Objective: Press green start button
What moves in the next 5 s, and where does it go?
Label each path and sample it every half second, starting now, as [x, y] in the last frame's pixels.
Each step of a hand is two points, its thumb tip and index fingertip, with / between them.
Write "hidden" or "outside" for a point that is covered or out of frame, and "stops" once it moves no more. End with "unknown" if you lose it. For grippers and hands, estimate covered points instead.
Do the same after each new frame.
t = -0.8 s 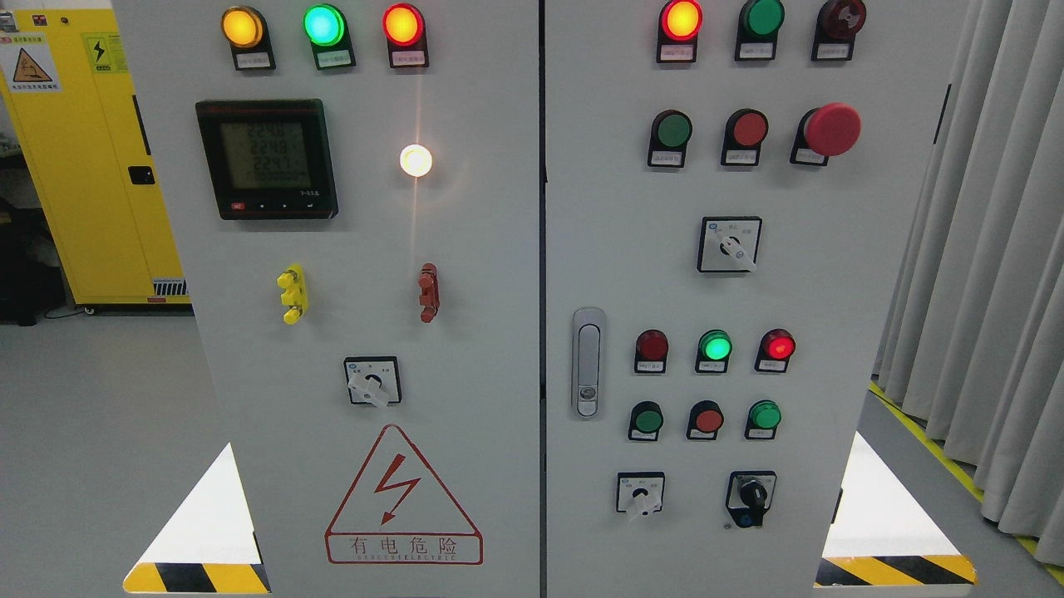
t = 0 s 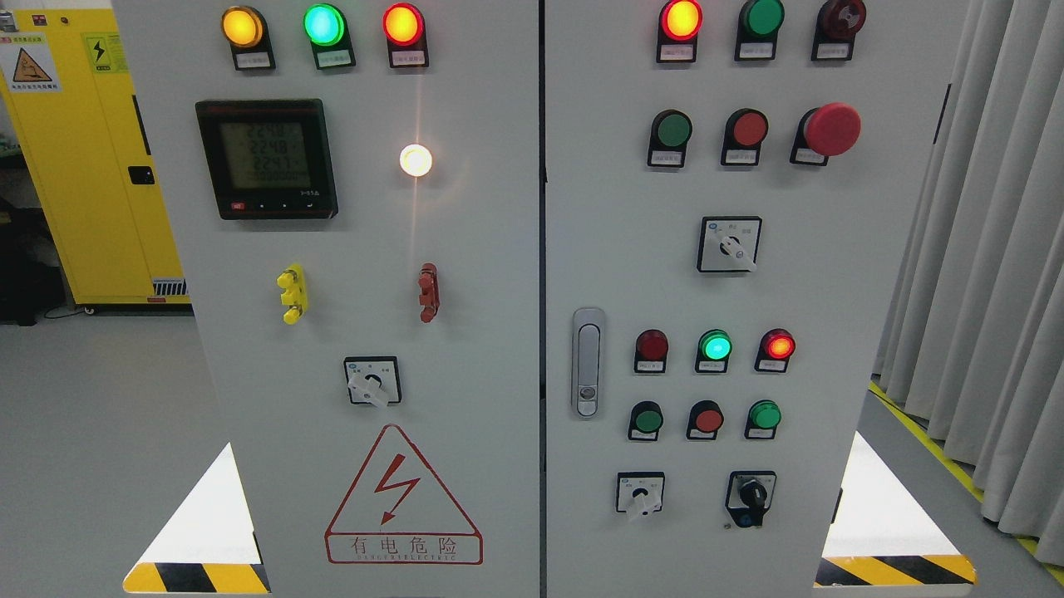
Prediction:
robot hand: outside outside outside outside outside outside [661, 594]/[656, 496] [658, 565]/[657, 451] [653, 545]/[655, 435] [648, 535]/[651, 429] [644, 529]/[648, 426]

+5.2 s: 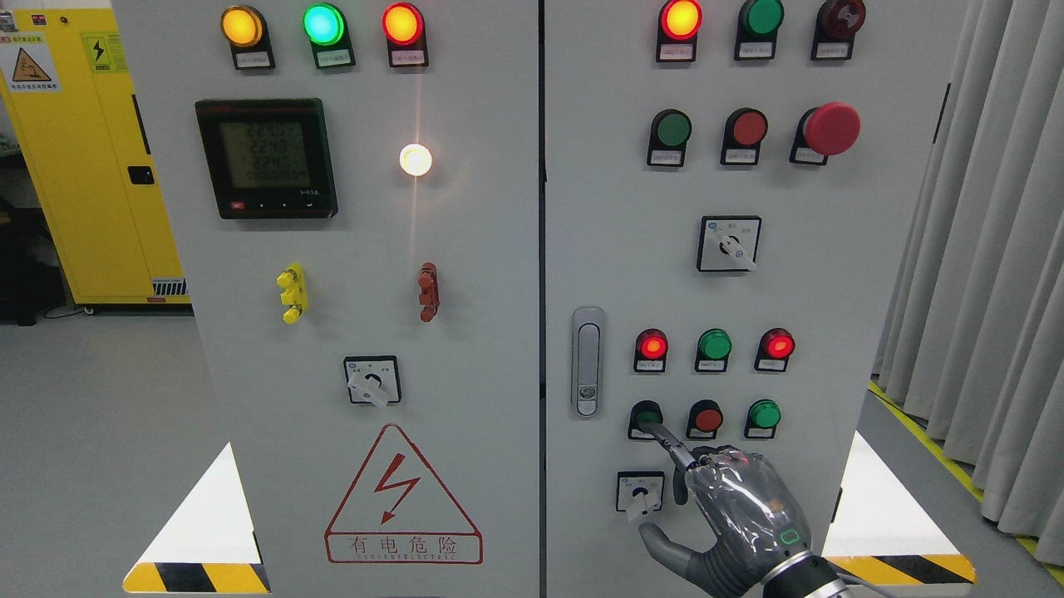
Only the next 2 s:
robot hand: [643, 527]/[647, 425] [648, 520]/[653, 422] [632, 551]/[635, 445] [639, 569]/[651, 458] [648, 596]/[653, 485]

